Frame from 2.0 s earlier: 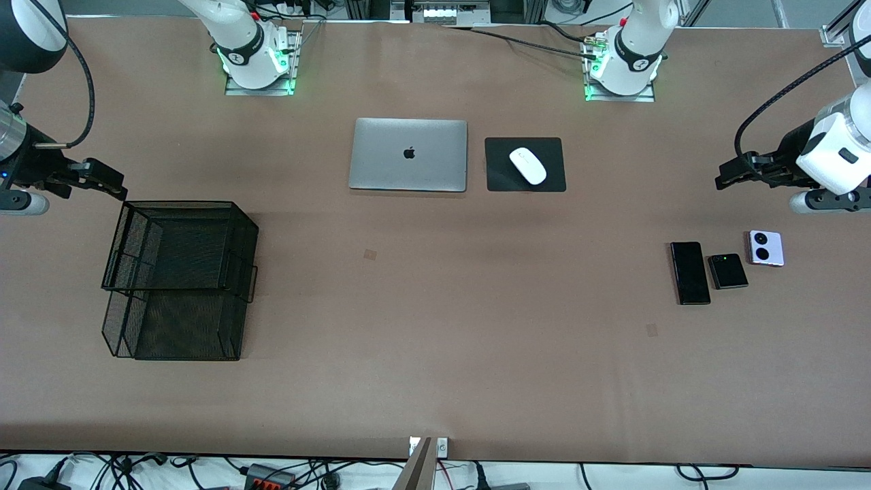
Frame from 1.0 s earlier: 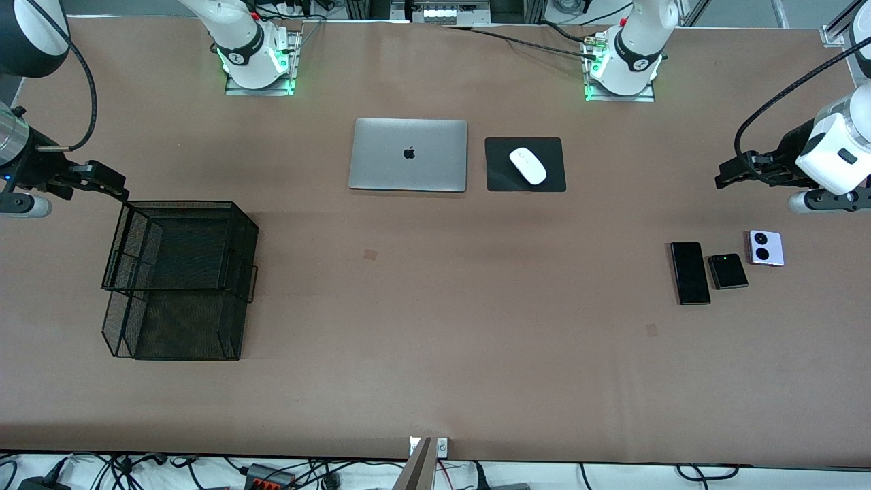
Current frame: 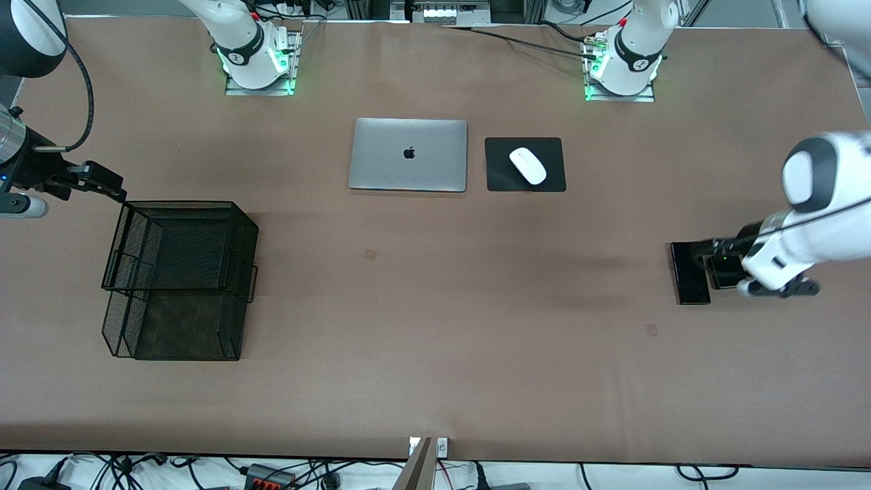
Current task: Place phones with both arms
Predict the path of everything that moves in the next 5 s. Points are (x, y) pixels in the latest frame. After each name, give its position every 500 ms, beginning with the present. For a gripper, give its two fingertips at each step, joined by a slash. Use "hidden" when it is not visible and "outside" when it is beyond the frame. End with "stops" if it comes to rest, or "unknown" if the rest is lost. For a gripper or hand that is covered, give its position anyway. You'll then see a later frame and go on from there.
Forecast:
long black smartphone: (690, 272) (690, 272) (690, 272) (690, 272) (690, 272) (690, 272) (684, 271) (630, 262) (511, 258) (420, 276) (389, 284)
robot's left gripper: (692, 252)/(732, 251) (680, 277)/(715, 283) (678, 277)/(712, 281) (676, 276)/(709, 280) (673, 276)/(706, 280) (673, 278)/(705, 282) (671, 279)/(698, 282) (625, 272)/(654, 268) (497, 268)/(521, 250) (412, 293)/(433, 273) (375, 297)/(402, 286)

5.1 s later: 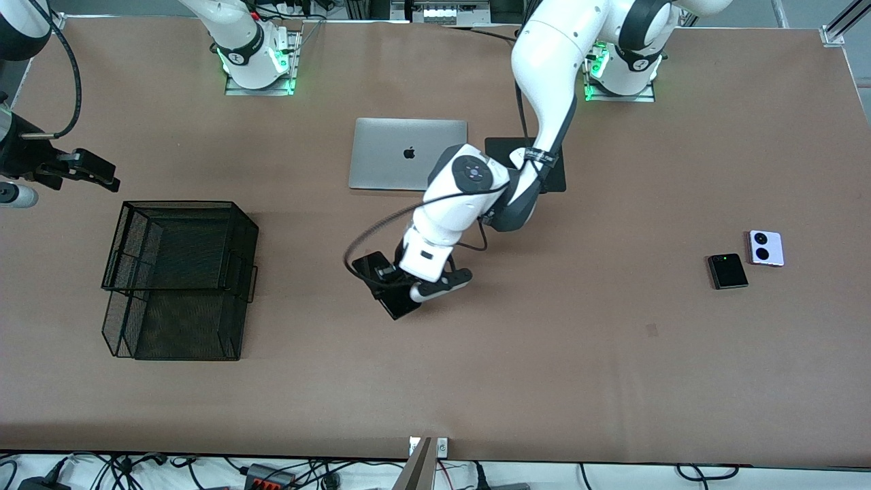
long black smartphone: (386, 284) (396, 273) (396, 262) stops
robot's left gripper: (374, 295)/(402, 285) (378, 278)/(408, 281) (377, 262)/(406, 267) (377, 262)/(411, 267) (398, 279)/(435, 286) (477, 293)/(518, 303) (575, 289)/(613, 290) (669, 280)/(705, 279) (703, 272)/(739, 271) (709, 276)/(743, 276) (711, 275)/(744, 275)
robot's right gripper: (63, 185)/(115, 187) (64, 186)/(116, 188) (79, 196)/(130, 197) (99, 201)/(150, 200) (113, 206)/(163, 204) (151, 219)/(201, 212) (194, 232)/(242, 221) (211, 240)/(258, 227) (281, 249)/(325, 238) (326, 265)/(366, 258) (363, 266)/(400, 261)

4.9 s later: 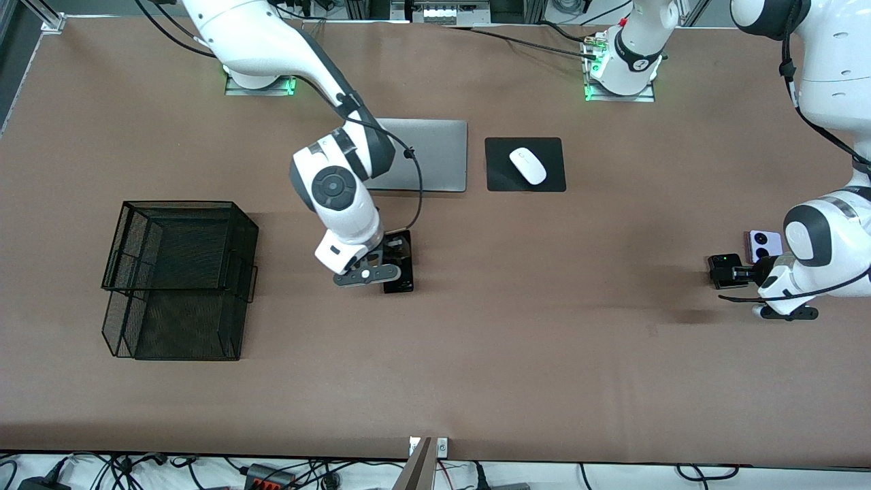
long black smartphone: (397, 260) (397, 260) (397, 260) (397, 260) (397, 260) (397, 260) (397, 260) (375, 271) (309, 267) (228, 248) (216, 246)
small black folded phone: (727, 271) (727, 271) (727, 271) (726, 271) (717, 264) (690, 256) (673, 251) (677, 250) (627, 250) (539, 250) (478, 260)
robot's left gripper: (711, 275)/(745, 276) (713, 273)/(746, 273) (711, 273)/(744, 273) (708, 273)/(741, 274) (711, 270)/(738, 274) (673, 256)/(700, 257) (658, 252)/(686, 252) (660, 251)/(688, 252) (642, 251)/(672, 251) (518, 258)/(547, 248) (434, 280)/(461, 267)
robot's right gripper: (359, 267)/(397, 261) (362, 267)/(400, 262) (381, 265)/(416, 261) (382, 265)/(417, 261) (380, 265)/(415, 261) (379, 264)/(414, 260) (380, 264)/(413, 260) (373, 268)/(402, 266) (277, 275)/(310, 279) (202, 238)/(238, 242) (176, 222)/(209, 226)

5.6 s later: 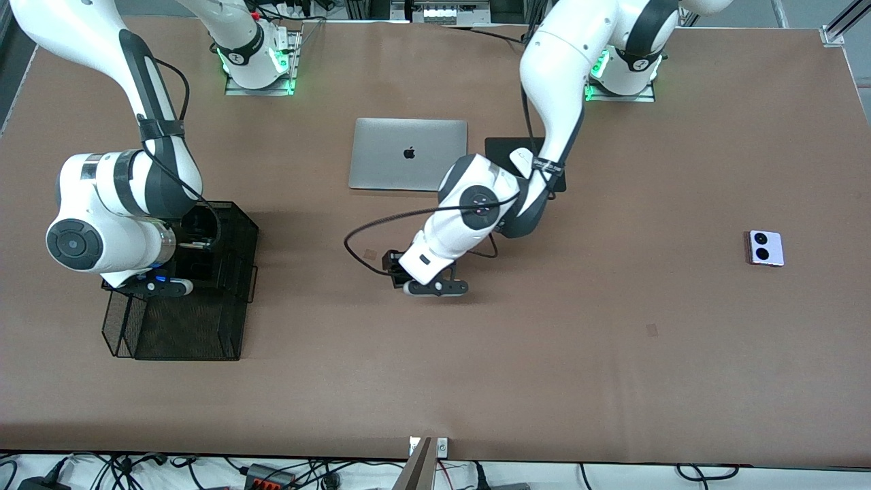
robot's left gripper: (389, 270)/(418, 270) (391, 266)/(420, 270) (388, 263)/(421, 268) (395, 275)/(431, 279) (486, 292)/(525, 288) (630, 288)/(669, 285) (719, 273)/(755, 278) (758, 272)/(799, 282) (770, 267)/(807, 282) (760, 262)/(796, 274) (754, 258)/(789, 266)
robot's right gripper: (182, 240)/(214, 243) (178, 246)/(218, 250) (155, 254)/(199, 258) (154, 255)/(199, 259) (157, 255)/(202, 259) (253, 259)/(296, 255) (333, 271)/(372, 266) (362, 269)/(399, 265) (374, 267)/(410, 264) (381, 265)/(416, 262) (387, 262)/(421, 260)

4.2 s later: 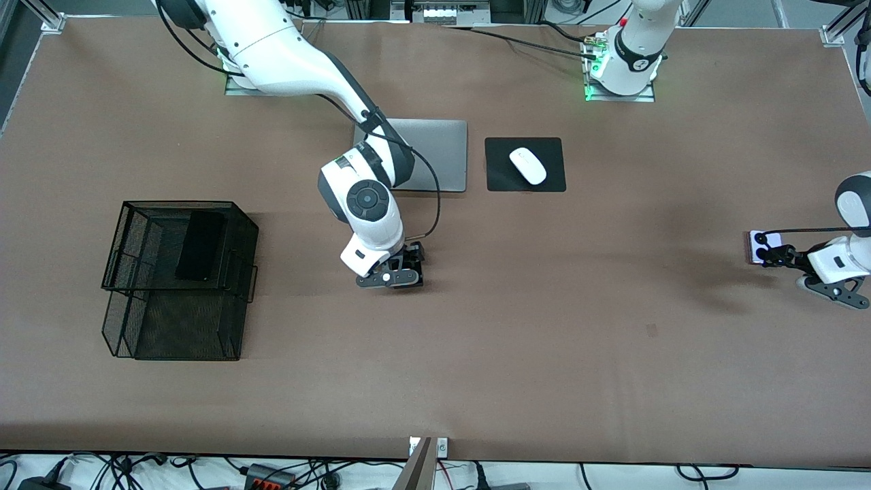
small black folded phone: (407, 270) (407, 270) (407, 270) (407, 270) (382, 275) (292, 282) (190, 271) (154, 260) (145, 254) stops
lavender folded phone: (766, 248) (766, 248) (766, 248) (766, 248) (766, 248) (766, 247) (748, 248) (677, 253) (592, 261) (522, 269) (451, 277)
robot's left gripper: (766, 265)/(802, 279) (760, 261)/(795, 271) (751, 254)/(785, 263) (753, 250)/(787, 258) (749, 248)/(783, 257) (751, 248)/(781, 256) (740, 246)/(768, 254) (669, 252)/(699, 254) (567, 262)/(599, 261) (478, 278)/(511, 270) (416, 289)/(448, 286)
robot's right gripper: (374, 267)/(411, 263) (386, 262)/(421, 259) (388, 262)/(422, 260) (389, 264)/(418, 263) (378, 272)/(407, 272) (270, 272)/(305, 272) (174, 259)/(210, 257) (137, 244)/(173, 245) (130, 240)/(165, 242) (122, 240)/(163, 244) (121, 258)/(167, 256)

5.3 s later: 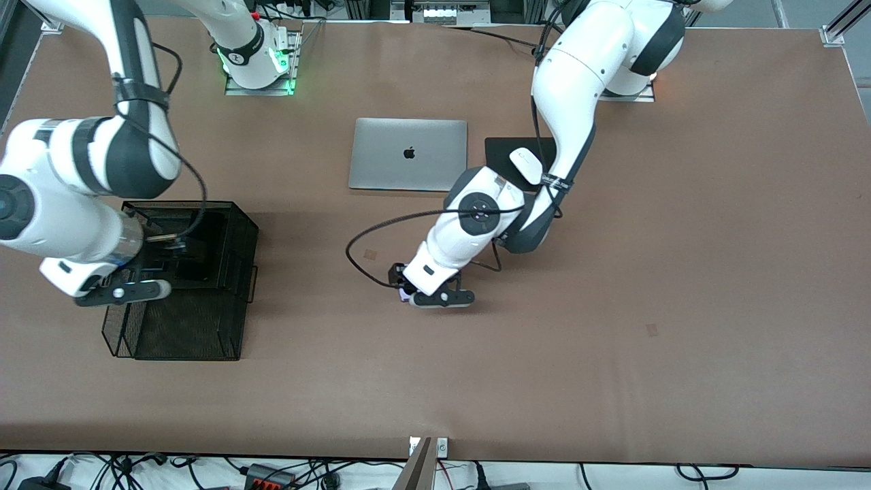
robot's left gripper: (396, 284)/(427, 283) (390, 277)/(422, 282) (393, 275)/(424, 280) (393, 271)/(424, 276) (396, 277)/(432, 282) (439, 294)/(478, 298) (523, 299)/(566, 304) (587, 271)/(629, 275) (666, 251)/(711, 252) (751, 219)/(802, 216) (749, 228)/(798, 224)
robot's right gripper: (153, 263)/(199, 257) (170, 263)/(216, 256) (178, 273)/(223, 265) (191, 274)/(236, 265) (203, 274)/(247, 265) (245, 278)/(287, 265) (320, 287)/(358, 271) (370, 293)/(404, 277) (396, 288)/(428, 271) stops

